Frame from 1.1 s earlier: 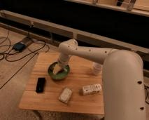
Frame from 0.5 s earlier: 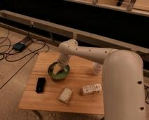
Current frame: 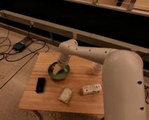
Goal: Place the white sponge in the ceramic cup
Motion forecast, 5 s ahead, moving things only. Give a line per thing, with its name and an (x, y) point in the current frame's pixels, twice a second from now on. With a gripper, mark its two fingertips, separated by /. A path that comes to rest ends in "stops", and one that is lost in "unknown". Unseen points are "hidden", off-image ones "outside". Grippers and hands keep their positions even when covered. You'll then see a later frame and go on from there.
robot's right gripper: (55, 74)/(64, 66) (55, 74)/(64, 66) (55, 74)/(64, 66) (55, 75)/(65, 66) (58, 80)/(68, 71) (56, 89)/(68, 79) (58, 93)/(70, 84) (59, 96)/(71, 88) (60, 95)/(69, 90) (64, 91)/(66, 90) (65, 90)/(66, 89)

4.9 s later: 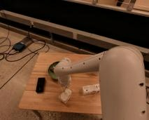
white sponge: (65, 96) (67, 85) (75, 73) (82, 65) (88, 58) (95, 58) (100, 60) (100, 62) (100, 62) (101, 64) (101, 65)
robot's right gripper: (65, 90)/(66, 90) (66, 83)/(67, 82) (74, 70)/(75, 69) (81, 60)/(82, 60) (87, 53)/(88, 52) (94, 52)/(94, 52) (100, 55)/(101, 55) (96, 59)/(102, 55) (93, 60)/(105, 52) (92, 61)/(104, 53) (90, 59)/(102, 50)

